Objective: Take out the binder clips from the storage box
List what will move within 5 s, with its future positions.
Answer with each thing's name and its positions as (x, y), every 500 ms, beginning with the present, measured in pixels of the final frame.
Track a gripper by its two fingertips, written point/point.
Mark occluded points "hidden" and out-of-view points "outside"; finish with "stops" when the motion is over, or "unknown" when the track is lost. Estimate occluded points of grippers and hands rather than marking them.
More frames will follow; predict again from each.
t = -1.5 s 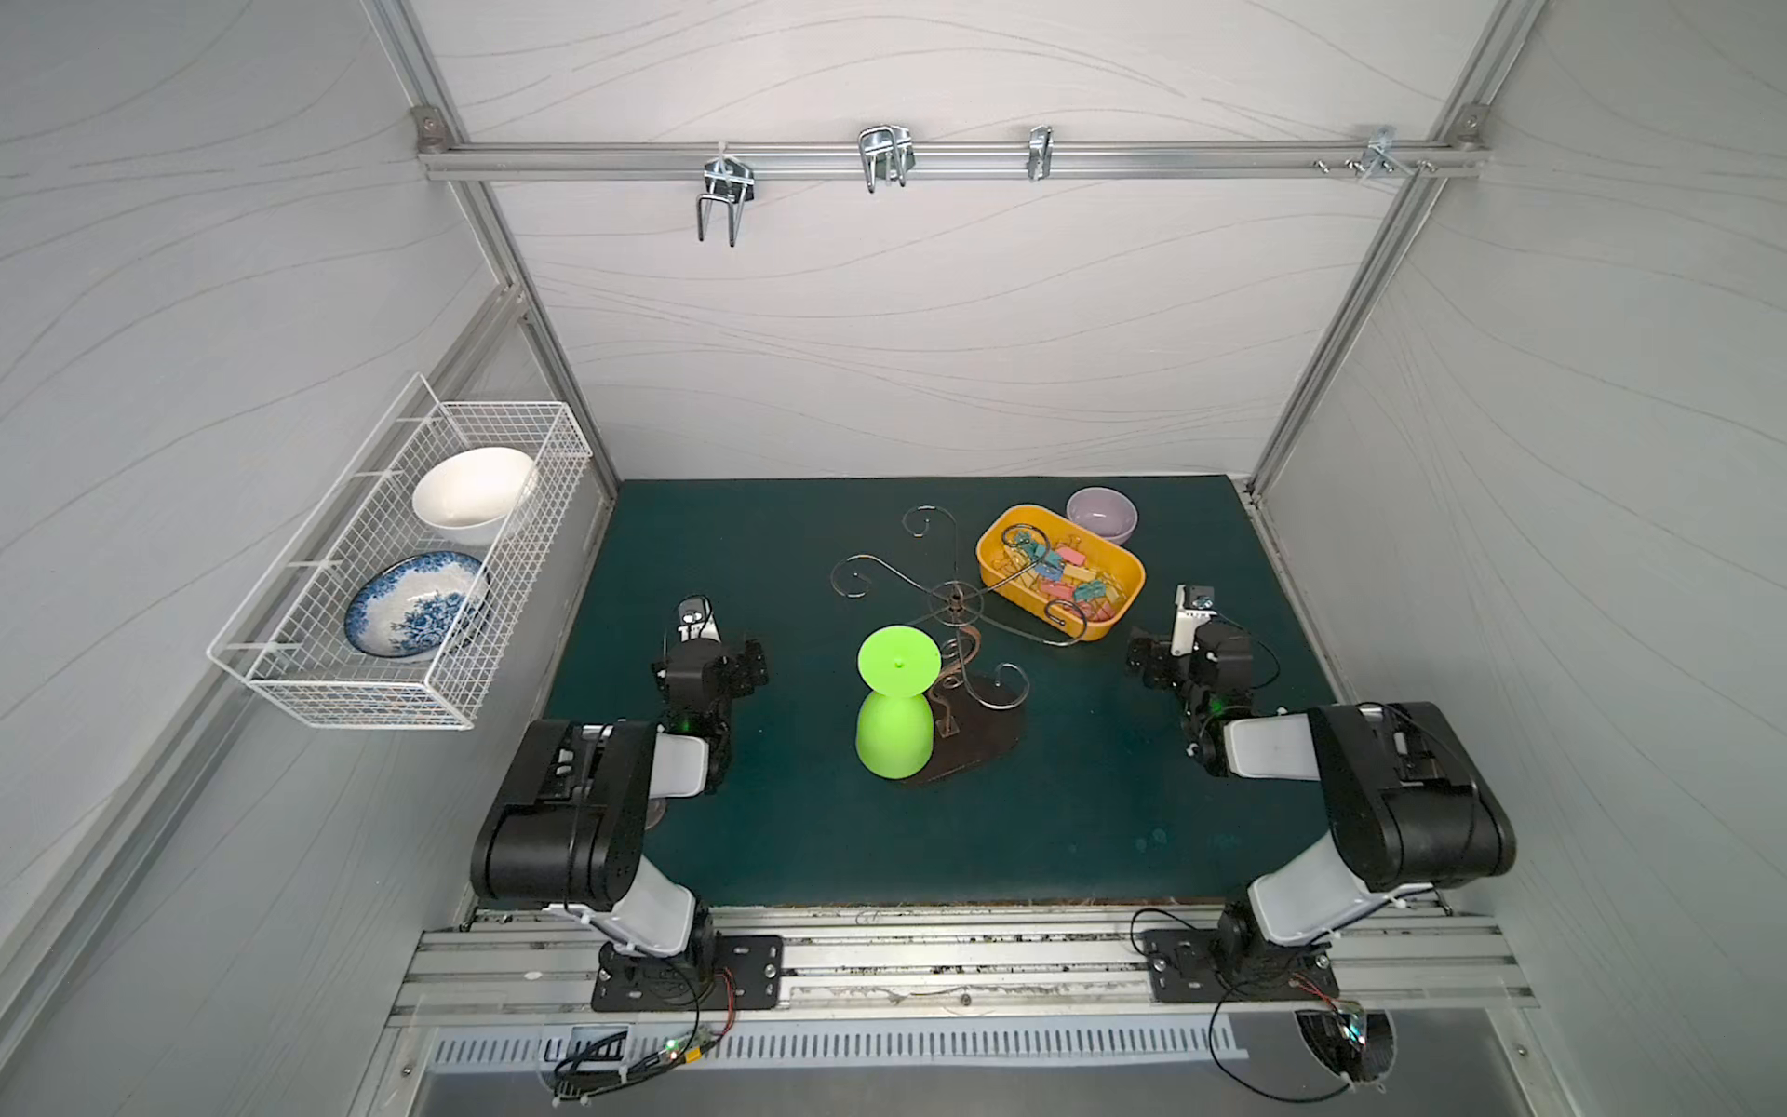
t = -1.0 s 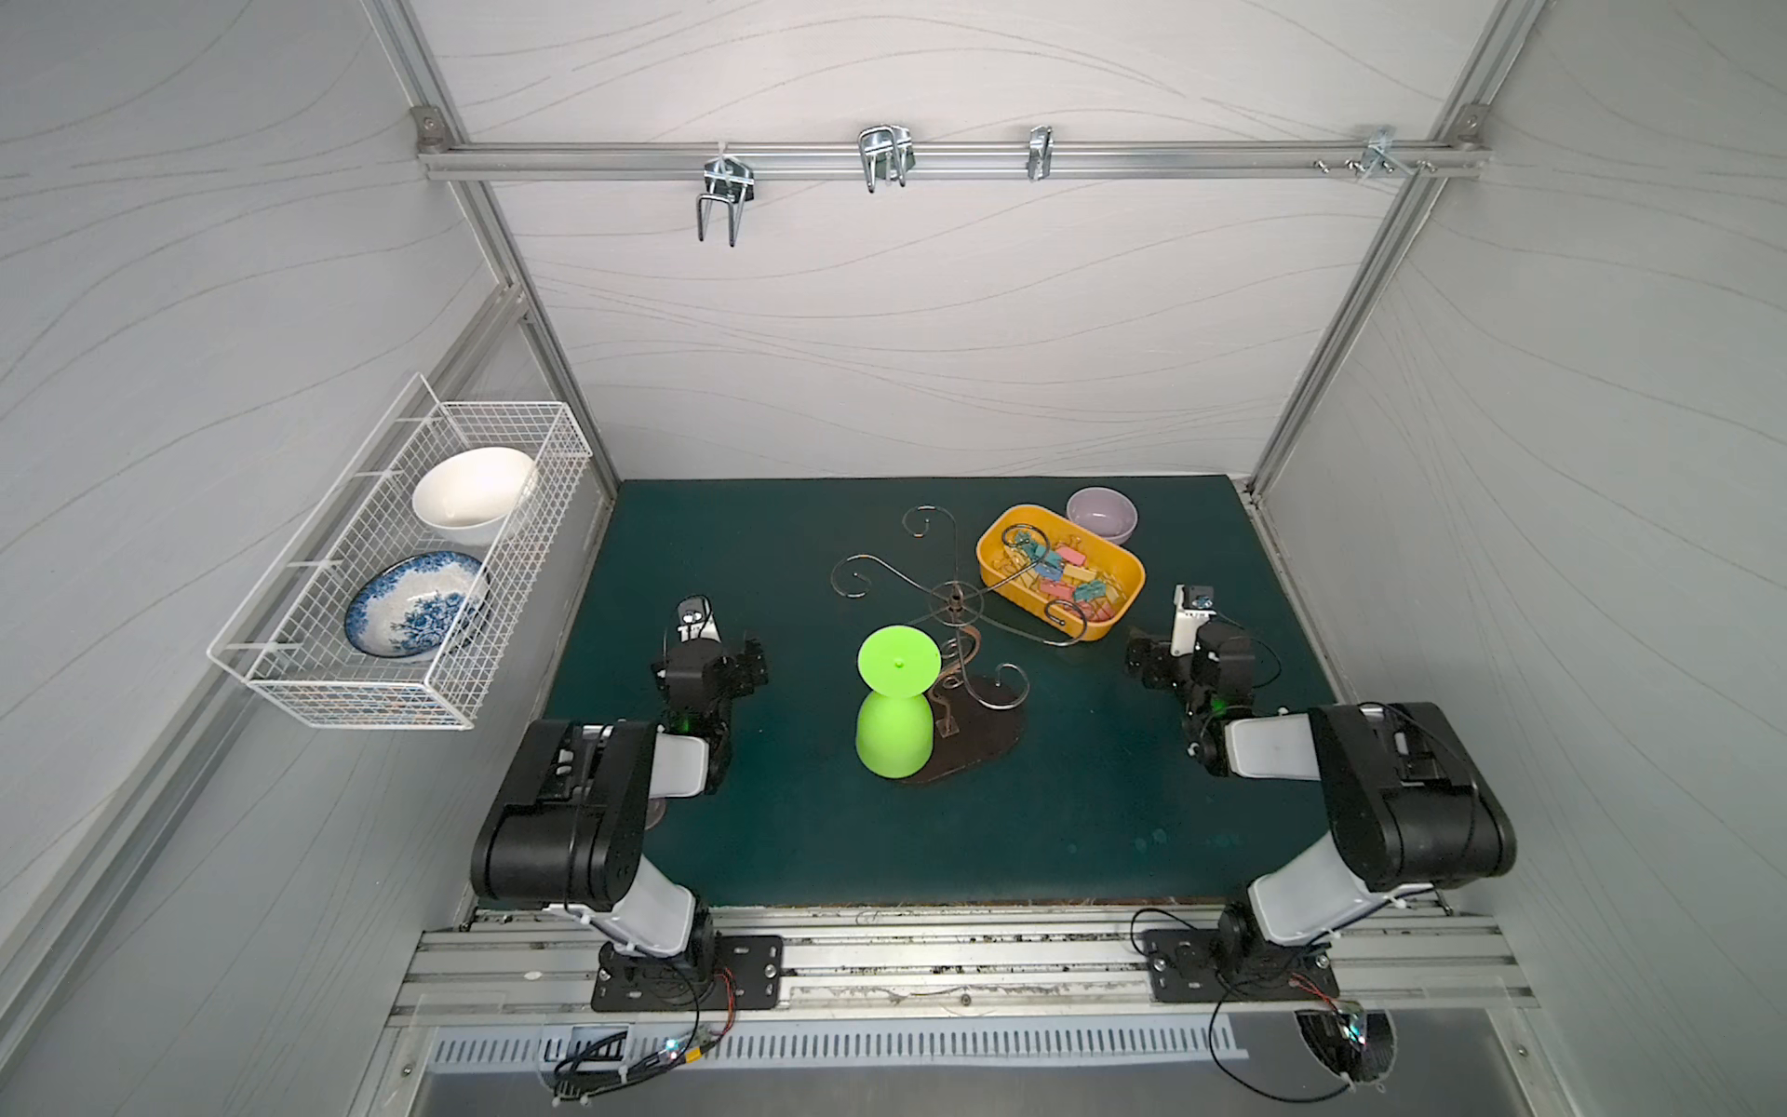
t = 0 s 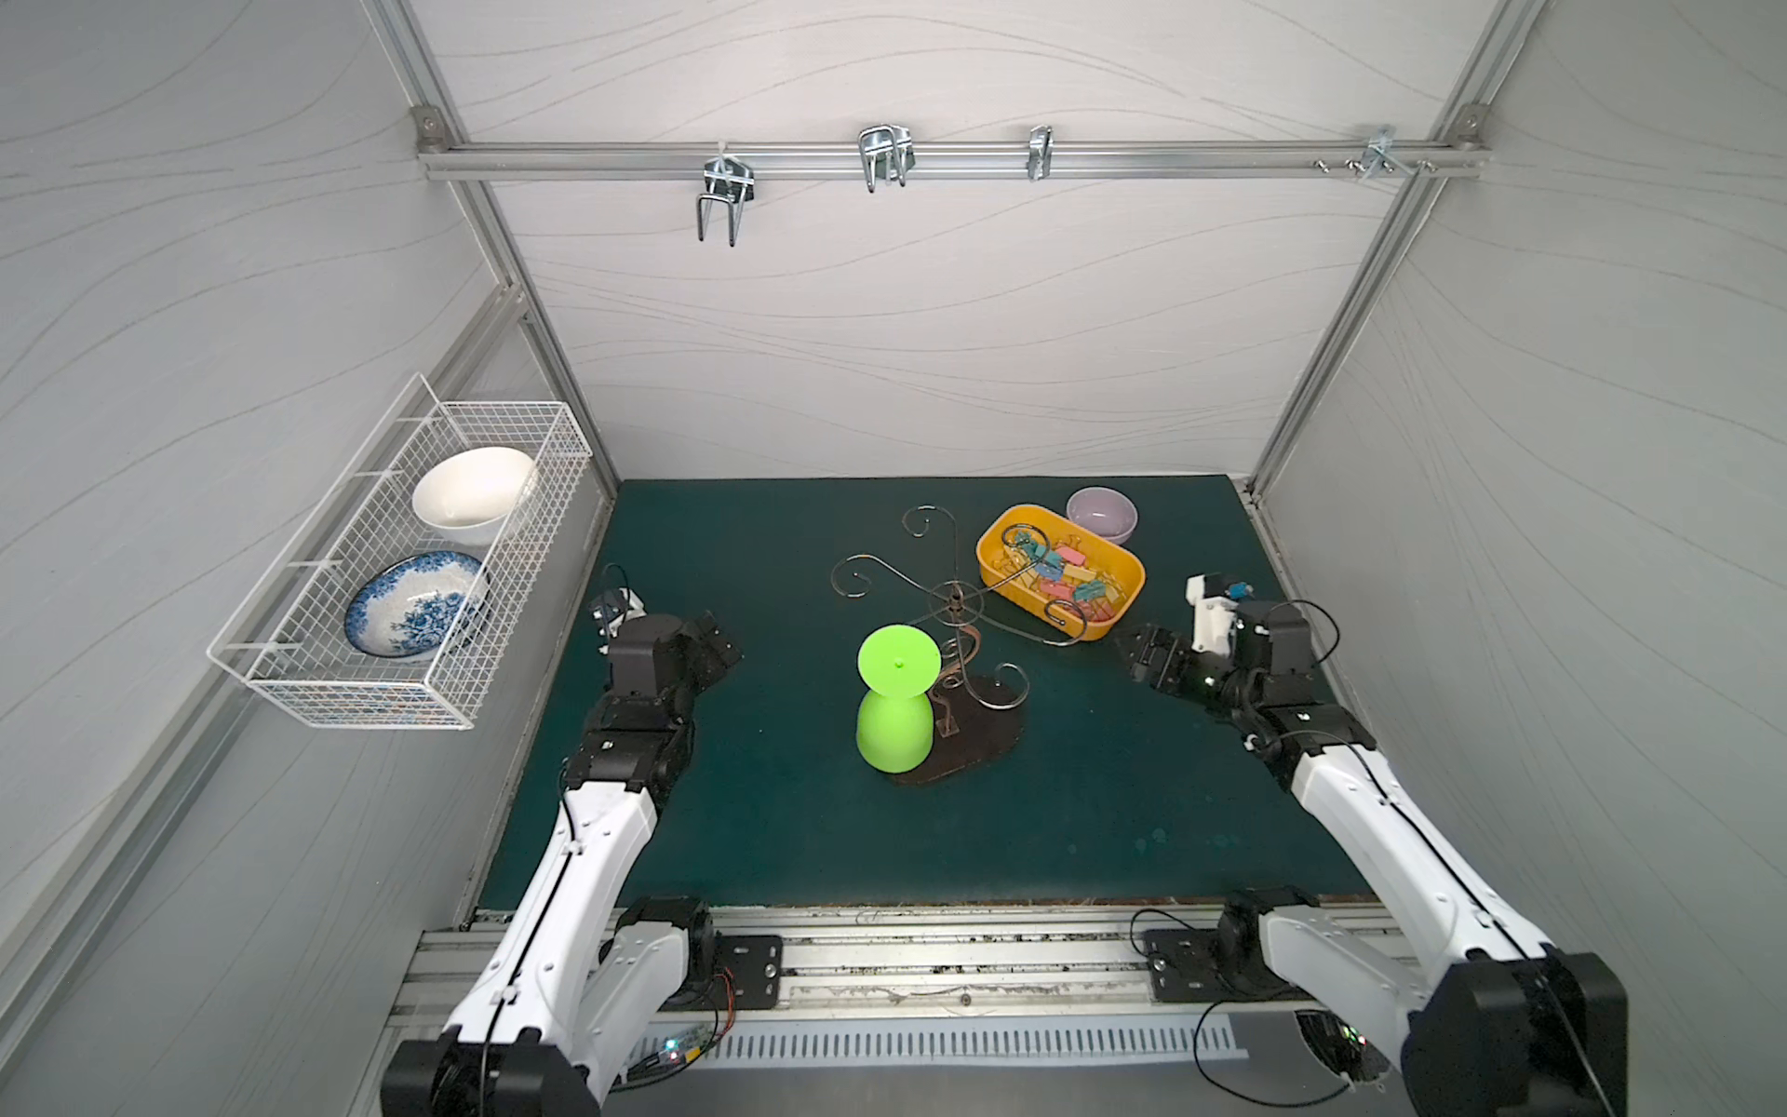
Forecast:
curly metal cup stand: (958, 665) (958, 665) (958, 665) (937, 638) (917, 589) (903, 545) (895, 515) stops
green plastic goblet: (896, 701) (896, 701) (896, 701) (872, 660) (852, 592) (841, 532) (836, 499) stops
robot's left gripper: (653, 662)/(715, 622) (726, 757)/(773, 712) (753, 774)/(796, 729) (759, 782)/(802, 735) (768, 783)/(812, 737) (775, 778)/(820, 734) (781, 768)/(827, 727) (808, 754)/(860, 720) (872, 719)/(934, 703) (929, 677)/(994, 675) (924, 683)/(989, 682)
robot's right gripper: (1111, 640)/(1155, 652) (1010, 764)/(1044, 772) (952, 781)/(983, 789) (908, 742)/(939, 754) (890, 677)/(918, 693) (877, 616)/(903, 634) (872, 576)/(897, 594) (911, 590)/(943, 604) (1097, 581)/(1124, 599) (1127, 602)/(1143, 617) (1124, 601)/(1131, 608)

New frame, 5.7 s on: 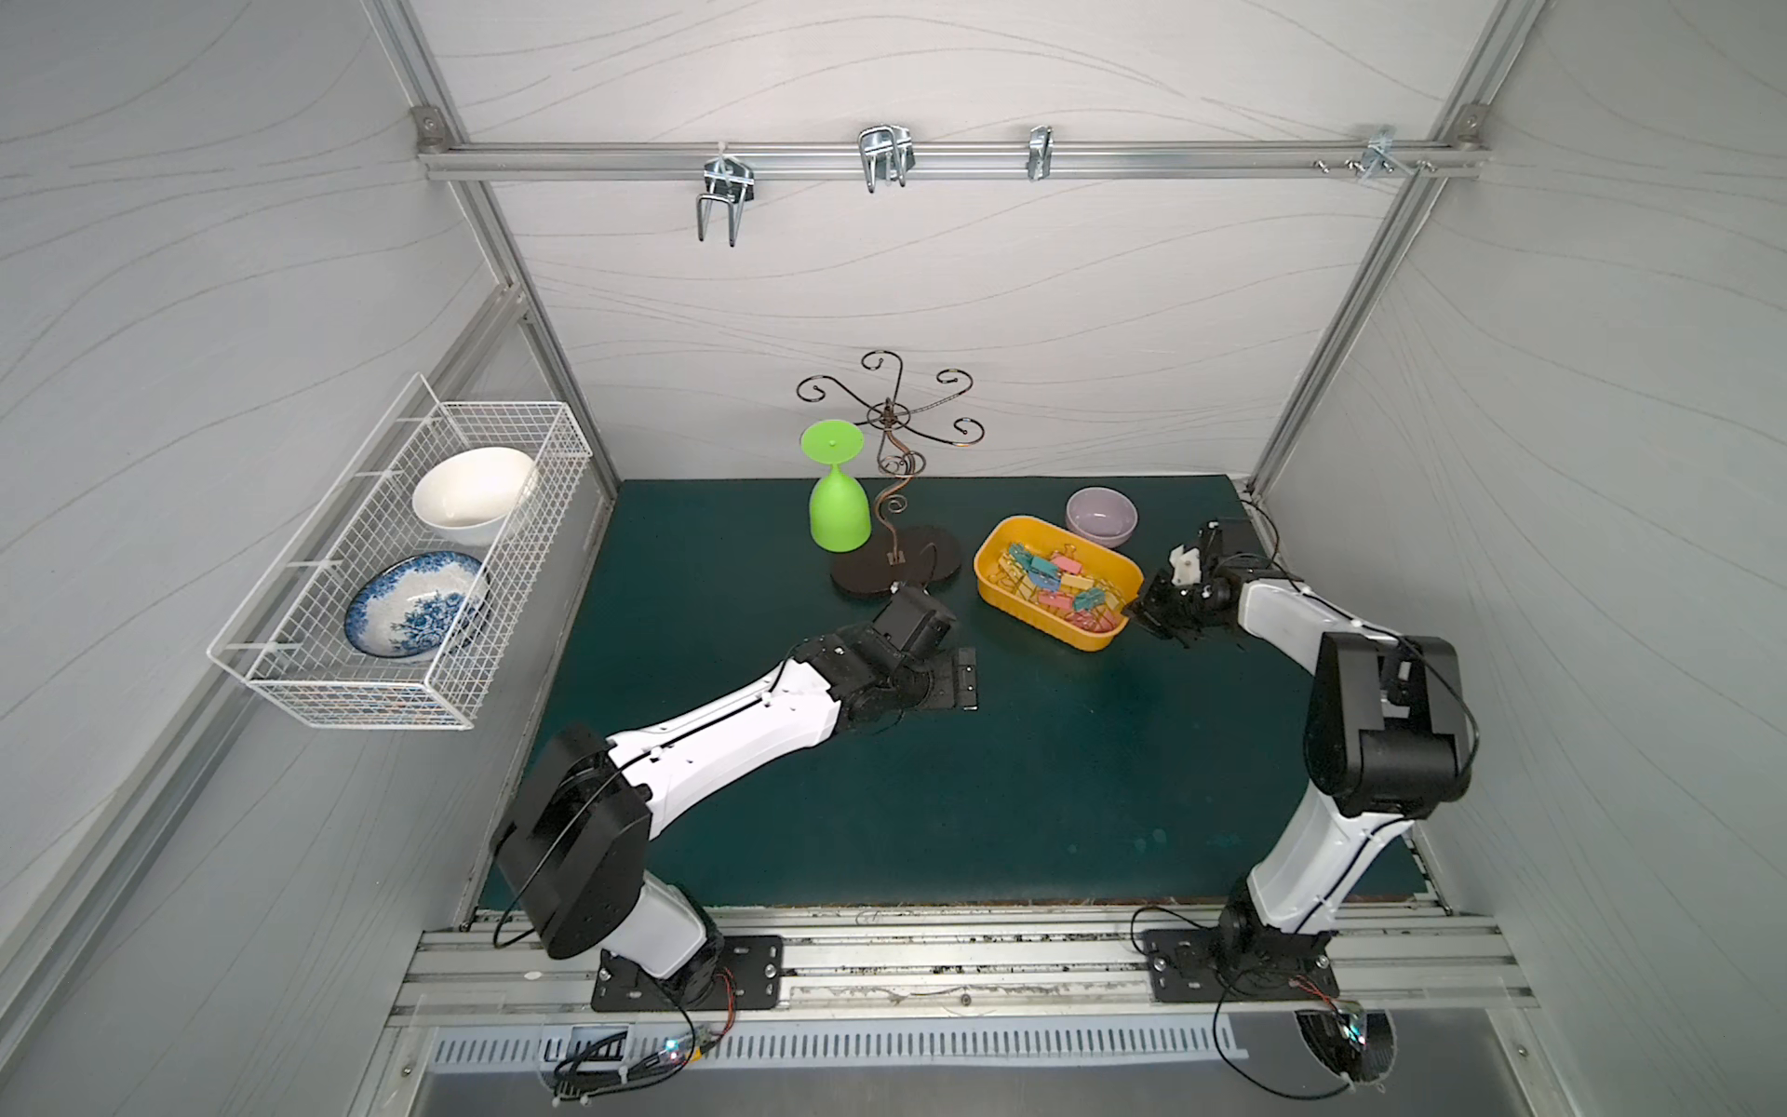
yellow storage box: (1058, 584) (1017, 626) (954, 669) (930, 686) (938, 684) stops
yellow binder clip: (1078, 581) (1034, 620) (971, 658) (946, 672) (952, 670) (953, 671) (958, 678) stops
teal binder clip: (1089, 600) (1050, 638) (990, 675) (964, 686) (969, 681) (971, 682) (977, 687) stops
pink binder clip: (1092, 620) (1052, 661) (996, 700) (975, 711) (983, 707) (984, 708) stops
pink binder clip: (1106, 614) (1069, 658) (1012, 695) (992, 703) (1000, 698) (1001, 699) (1005, 705) stops
robot's left gripper: (905, 678)/(972, 675) (823, 695)/(885, 677) (783, 718)/(834, 684) (809, 715)/(852, 681) (835, 708)/(873, 680) (852, 688)/(885, 664) (862, 693)/(897, 671) (857, 691)/(896, 668) (827, 691)/(878, 667) (841, 711)/(895, 691) (842, 712)/(896, 691)
robot's right gripper: (1124, 612)/(1128, 615) (1097, 649)/(1101, 651) (1021, 689)/(1027, 691) (1002, 681)/(1007, 682) (1024, 669)/(1038, 672) (1010, 658)/(1026, 663) (1016, 686)/(1031, 690) (1021, 694)/(1037, 697) (1005, 656)/(1015, 650) (979, 678)/(989, 668) (982, 673)/(982, 672)

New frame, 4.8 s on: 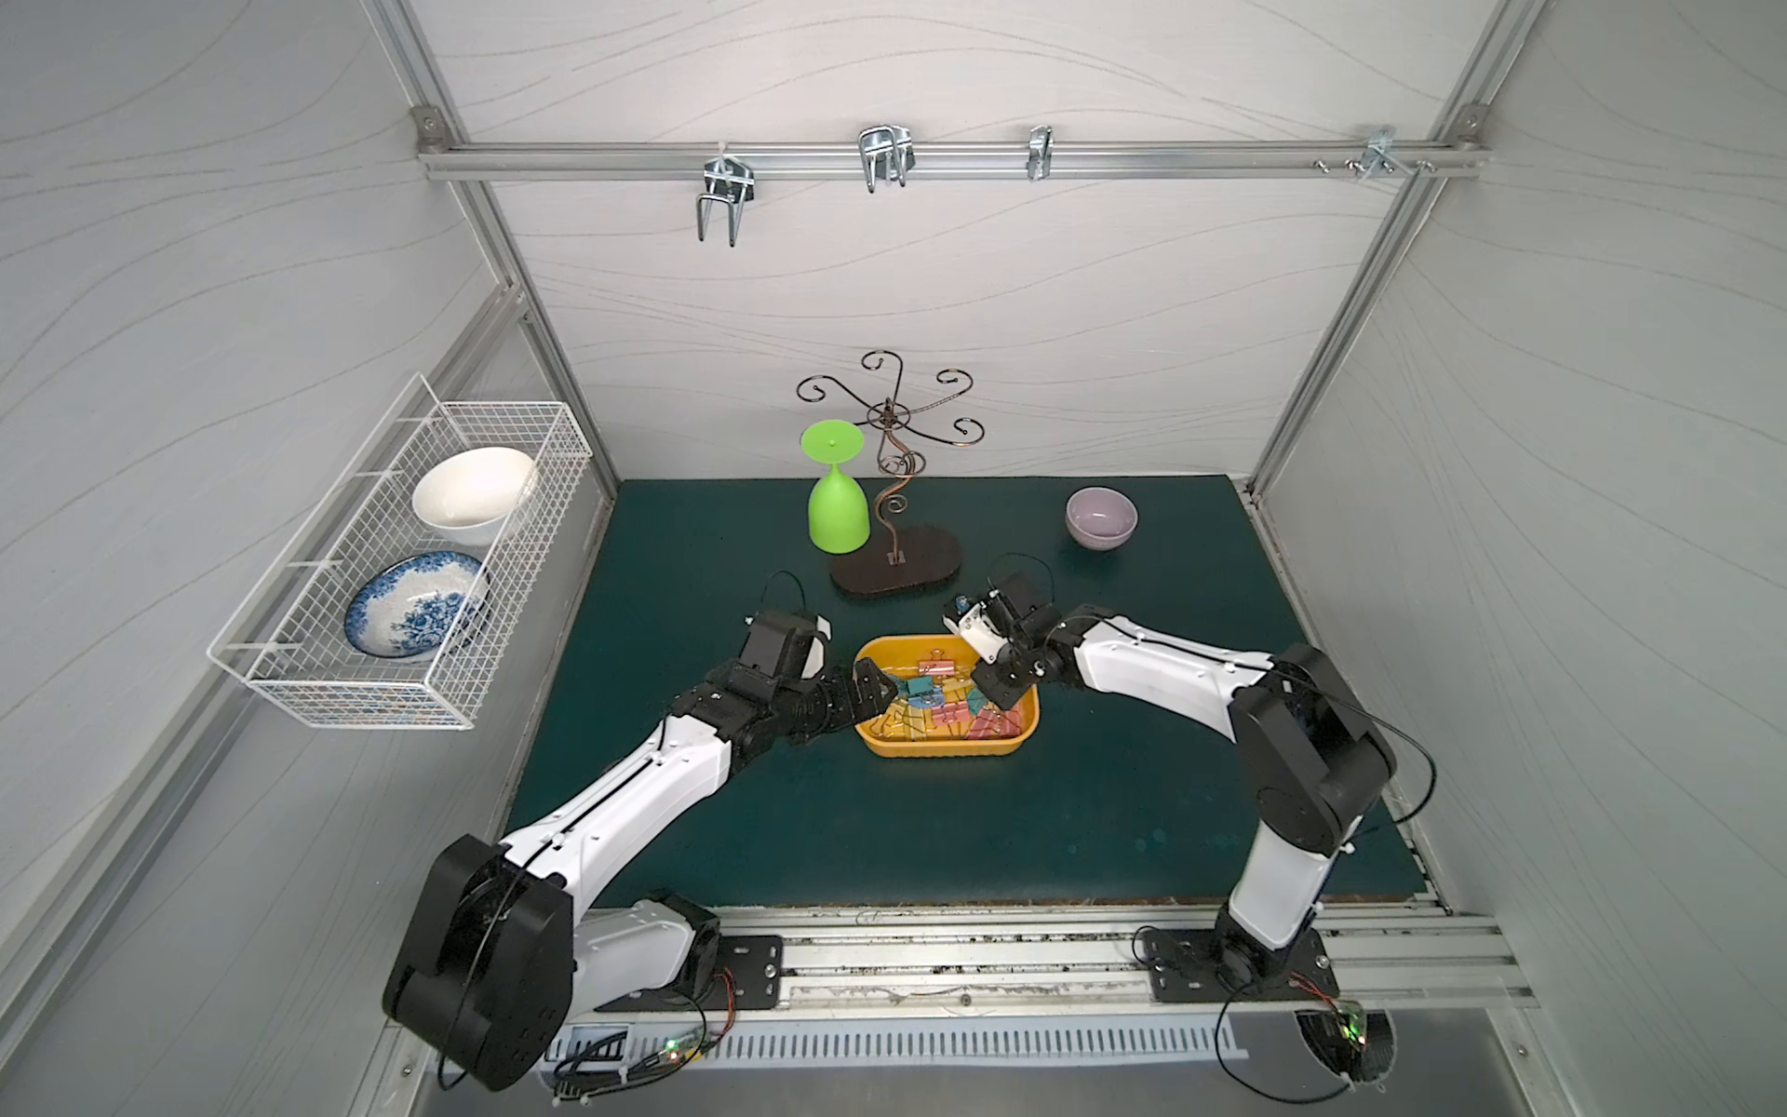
yellow binder clip: (961, 684) (961, 684) (961, 681) (980, 671) (1010, 663) (1041, 655) (1055, 648) (1055, 648) hidden hidden hidden
robot's left gripper: (842, 711)/(895, 691) (842, 713)/(896, 692) (846, 717)/(900, 698) (865, 712)/(921, 700) (886, 715)/(945, 709) (885, 713)/(944, 709) (885, 711)/(944, 707) (879, 705)/(939, 701) (840, 701)/(904, 698) stops
robot's right gripper: (983, 675)/(987, 670) (985, 661)/(985, 661) (991, 639)/(991, 639) (1052, 588)/(1052, 588) (1066, 639)/(1066, 639) (1052, 639)/(1054, 635) (1069, 647)/(1079, 630) (1085, 630)/(1101, 619) (1010, 671)/(1026, 671) (987, 672)/(1005, 675) (985, 682)/(988, 683)

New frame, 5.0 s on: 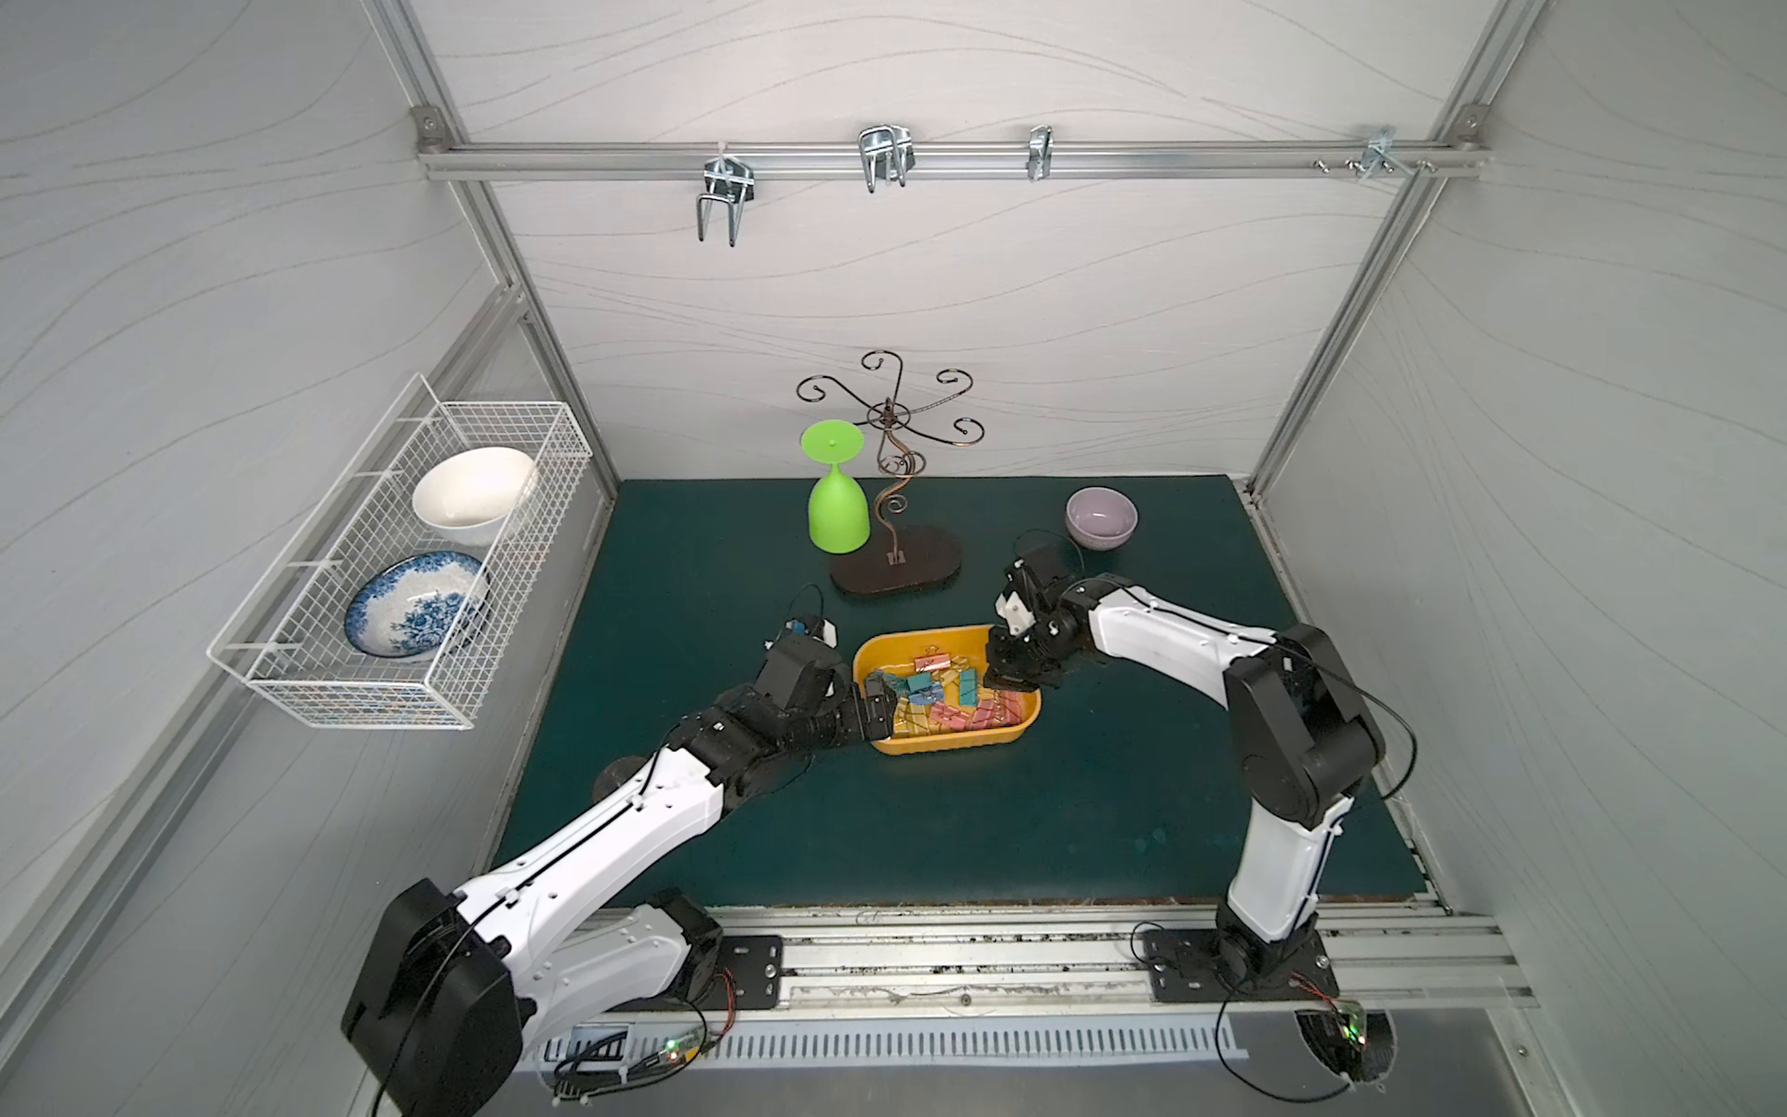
teal binder clip: (969, 687) (990, 664) (1021, 628) (1108, 640) stops
robot's left gripper: (830, 707)/(893, 698) (836, 712)/(898, 701) (851, 712)/(910, 700) (921, 705)/(982, 706) (938, 704)/(1000, 710) (932, 699)/(995, 706) (926, 695)/(990, 701) (895, 650)/(958, 637) (865, 591)/(919, 546) (835, 545)/(875, 481) (838, 544)/(876, 479)
robot's right gripper: (985, 682)/(988, 683) (1002, 660)/(1002, 660) (1025, 631)/(1025, 631) (1123, 646)/(1123, 646) (1118, 648)/(1118, 648) (1112, 638)/(1112, 638) (1107, 640)/(1107, 640) (1101, 641)/(1101, 641) (1106, 622)/(1116, 657) (1117, 624)/(1140, 661) (1113, 622)/(1142, 656)

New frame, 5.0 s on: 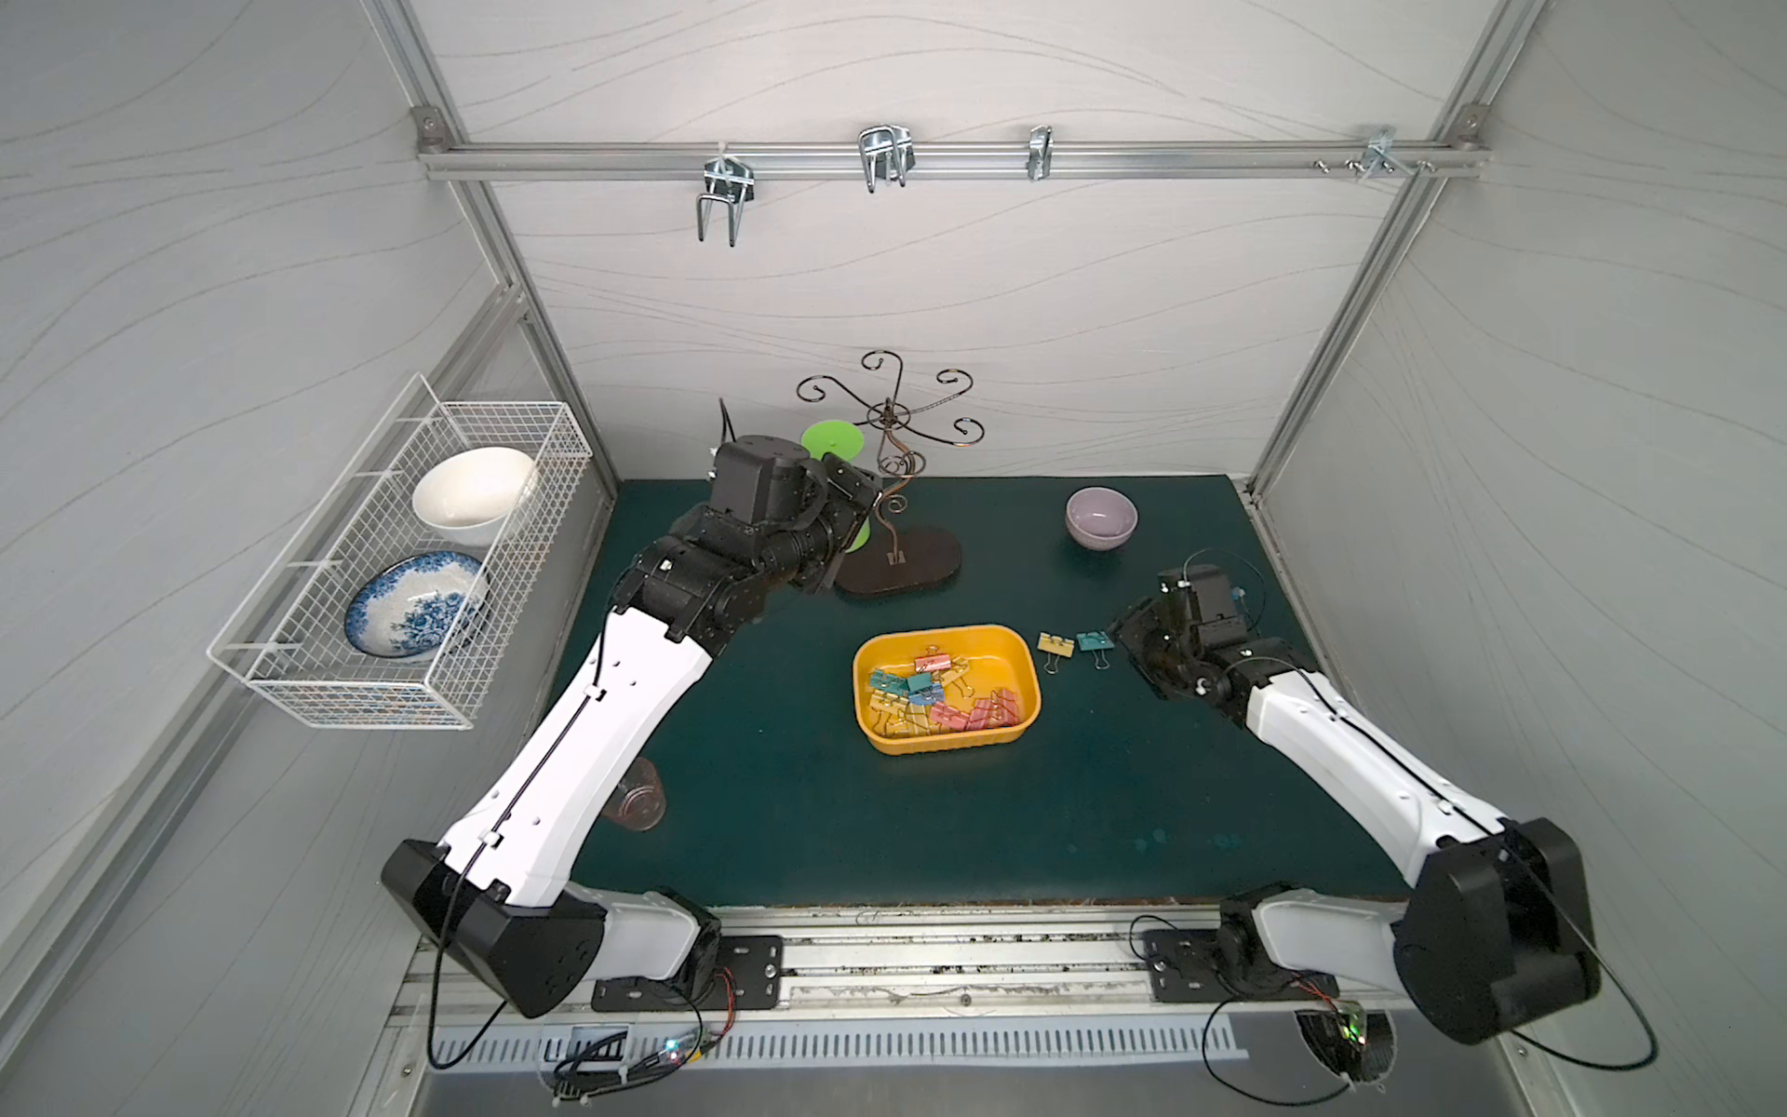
pink binder clip: (988, 715) (988, 715) (988, 715) (988, 715) (986, 698) hidden (1119, 693) (1114, 677) (1074, 695) (1100, 693) (1136, 659)
robot's left gripper: (838, 544)/(876, 479) (809, 644)/(862, 599) (788, 707)/(848, 675) (784, 707)/(846, 680) (774, 706)/(837, 679) (790, 709)/(850, 684) (860, 725)/(918, 716) (897, 727)/(959, 730) (885, 721)/(949, 723) stops
robot's right gripper: (1113, 622)/(1142, 656) (1042, 636)/(1070, 657) (993, 682)/(1016, 685) (987, 694)/(999, 693) (1004, 663)/(1004, 663) (1052, 627)/(1052, 627) (1142, 706)/(1142, 706) (1129, 686)/(1129, 686) (1092, 706)/(1092, 706) (1128, 698)/(1128, 698) (1162, 666)/(1162, 666)

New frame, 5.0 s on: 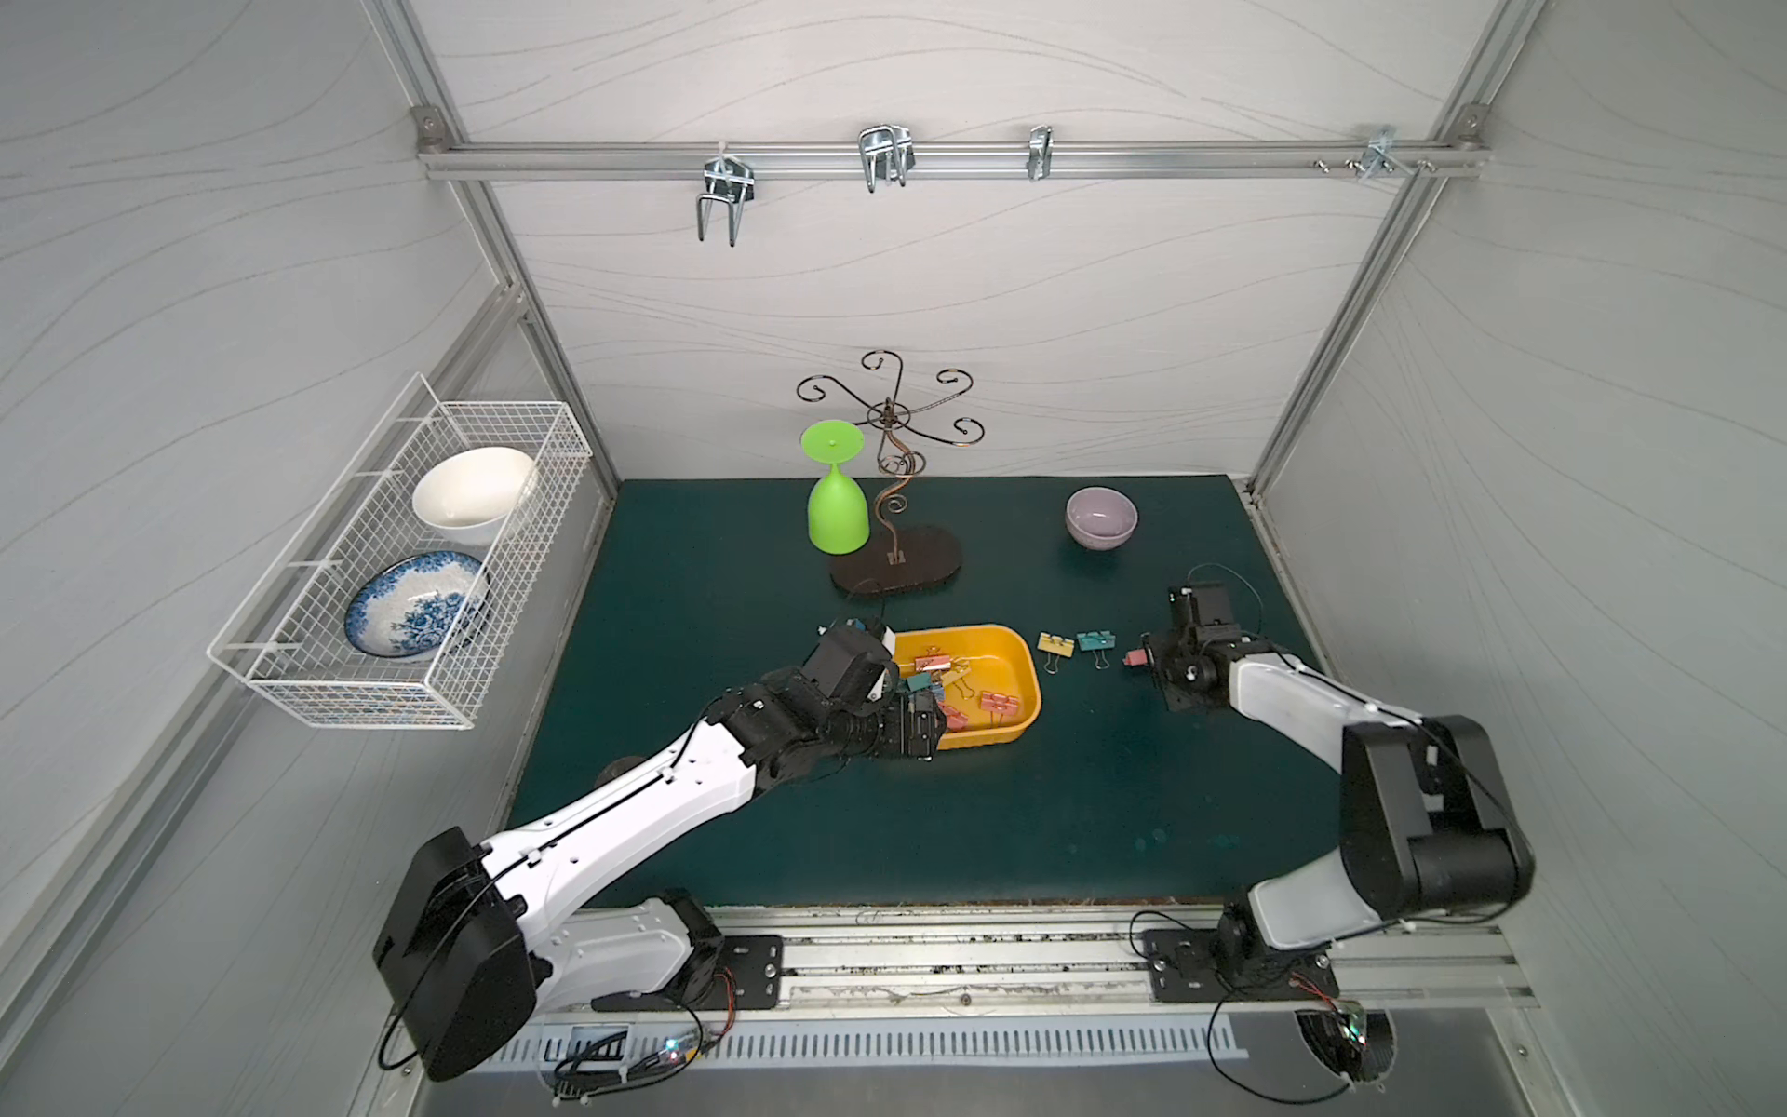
robot's left gripper: (880, 722)/(945, 724) (878, 720)/(943, 722) (879, 720)/(944, 722) (856, 712)/(923, 712) (825, 727)/(891, 717) (820, 726)/(885, 713) (829, 730)/(893, 718) (849, 730)/(910, 720) (892, 723)/(956, 725) (866, 717)/(933, 718) (856, 718)/(923, 718)
robot's right gripper: (1162, 666)/(1162, 666) (1153, 651)/(1155, 657) (1155, 633)/(1178, 671) (1026, 662)/(1050, 667) (987, 713)/(1009, 705) (992, 708)/(1004, 700) (1004, 680)/(1004, 680) (1019, 643)/(1019, 643) (1090, 667)/(1090, 667) (1077, 696)/(1077, 696) (1080, 683)/(1080, 683)

